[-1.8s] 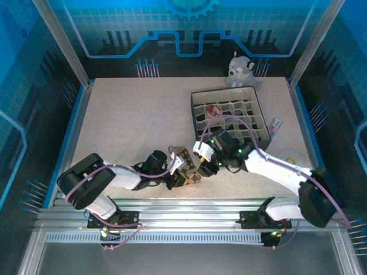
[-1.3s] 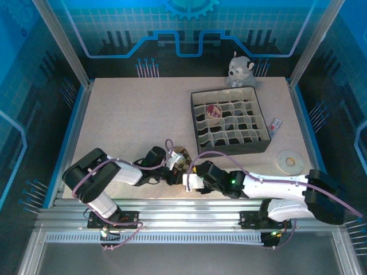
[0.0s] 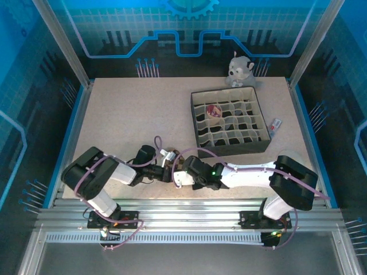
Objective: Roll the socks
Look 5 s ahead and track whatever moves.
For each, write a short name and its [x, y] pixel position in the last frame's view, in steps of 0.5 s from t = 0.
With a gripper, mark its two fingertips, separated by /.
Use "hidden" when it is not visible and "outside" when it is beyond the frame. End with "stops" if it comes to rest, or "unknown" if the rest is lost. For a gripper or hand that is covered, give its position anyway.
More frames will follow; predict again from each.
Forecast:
brown argyle socks: [179, 164] [180, 168] [181, 172] [182, 176] [184, 176] [186, 176] [186, 176] [187, 176] [188, 173] [189, 170] [188, 168]
robot's left gripper: [181, 177]/[183, 177] [162, 161]/[167, 164] [163, 169]/[167, 174] [173, 178]/[177, 188] [182, 178]/[185, 189] [188, 185]/[188, 185] [188, 186]/[188, 186] [186, 187]/[186, 187] [182, 179]/[182, 179] [188, 176]/[188, 176] [187, 173]/[187, 173]
robot's right gripper: [191, 174]/[191, 174] [190, 180]/[190, 180] [189, 183]/[189, 183] [192, 185]/[192, 185] [193, 186]/[193, 186] [195, 185]/[196, 182] [185, 165]/[186, 163] [180, 168]/[180, 168] [183, 164]/[183, 163] [184, 151]/[187, 148] [198, 166]/[201, 157]

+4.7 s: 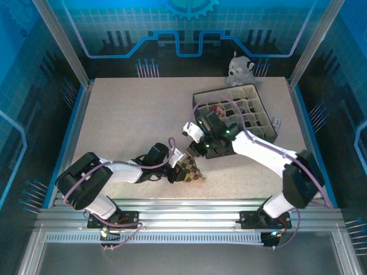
robot's left gripper: [187, 175]/[187, 175] [187, 173]/[187, 173] [187, 172]/[187, 172] [183, 172]/[184, 172] [168, 160]/[173, 164] [171, 173]/[175, 181] [179, 174]/[184, 185] [188, 177]/[188, 177] [186, 176]/[186, 176] [187, 173]/[187, 173] [187, 171]/[187, 171]
robot's right gripper: [188, 150]/[191, 147] [196, 177]/[197, 165] [198, 179]/[195, 168] [194, 173]/[194, 172] [196, 177]/[196, 176] [192, 179]/[192, 179] [193, 181]/[193, 180] [195, 179]/[195, 179] [194, 178]/[195, 174] [201, 168]/[203, 158] [197, 174]/[196, 162]

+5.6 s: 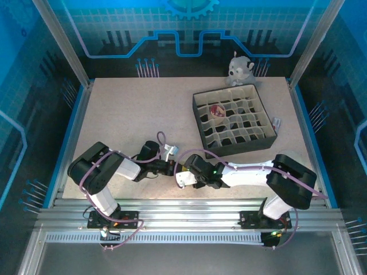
robot's left gripper: [185, 170]/[185, 170] [181, 170]/[182, 170] [172, 167]/[175, 167] [164, 164]/[168, 165] [171, 174]/[176, 182] [174, 173]/[179, 183] [180, 171]/[184, 180] [185, 171]/[185, 171] [183, 168]/[183, 168] [181, 164]/[181, 164] [181, 165]/[181, 165]
robot's right gripper: [194, 178]/[191, 167] [189, 172]/[189, 171] [187, 176]/[187, 174] [190, 178]/[190, 176] [190, 178]/[190, 177] [189, 178]/[189, 177] [189, 178]/[189, 177] [191, 175]/[194, 170] [191, 155]/[197, 149] [188, 162]/[198, 162] [188, 164]/[196, 168]

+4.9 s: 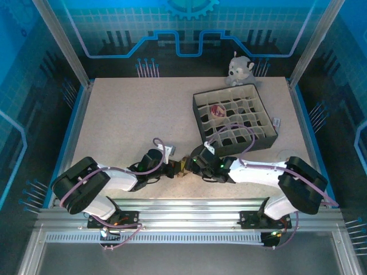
brown argyle socks: [184, 167] [184, 166] [183, 164] [182, 164] [181, 163] [177, 158] [188, 128] [230, 107] [228, 112] [225, 115] [222, 114]
robot's left gripper: [181, 165]/[181, 165] [182, 164]/[182, 164] [181, 164]/[181, 164] [179, 163]/[179, 163] [174, 162]/[176, 162] [165, 165]/[171, 167] [161, 159]/[169, 162] [182, 136]/[190, 137] [194, 136]/[202, 135] [199, 136]/[205, 136] [198, 140]/[201, 140]
robot's right gripper: [188, 164]/[197, 167] [187, 164]/[195, 170] [185, 164]/[193, 170] [182, 163]/[188, 167] [180, 162]/[181, 162] [175, 160]/[176, 160] [186, 125]/[187, 125] [237, 110]/[238, 110] [233, 117]/[234, 116] [226, 120]/[227, 120] [223, 116]/[224, 115]

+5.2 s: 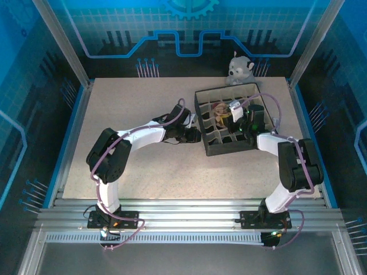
brown argyle socks: [221, 114] [219, 117] [220, 117] [221, 120] [222, 119] [221, 120] [222, 120] stops
robot's right gripper: [223, 117]/[224, 116] [220, 122]/[222, 121] [219, 123]/[230, 116] [221, 110]/[231, 104] [217, 108]/[225, 106] [220, 115]/[223, 115] [223, 116]/[231, 116] [222, 118]/[228, 119] [220, 125]/[225, 127] [221, 125]/[228, 127] [225, 111]/[233, 111]

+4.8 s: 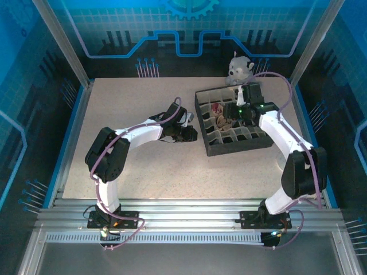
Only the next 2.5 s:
robot's left gripper: [194, 139]/[196, 138] [185, 132]/[190, 133] [143, 124]/[153, 126] [123, 138]/[143, 142] [125, 137]/[144, 140] [125, 131]/[144, 133]
robot's right gripper: [225, 113]/[234, 114] [232, 117]/[243, 117] [257, 125]/[273, 126] [252, 133]/[273, 133] [245, 137]/[265, 135] [241, 129]/[260, 126]

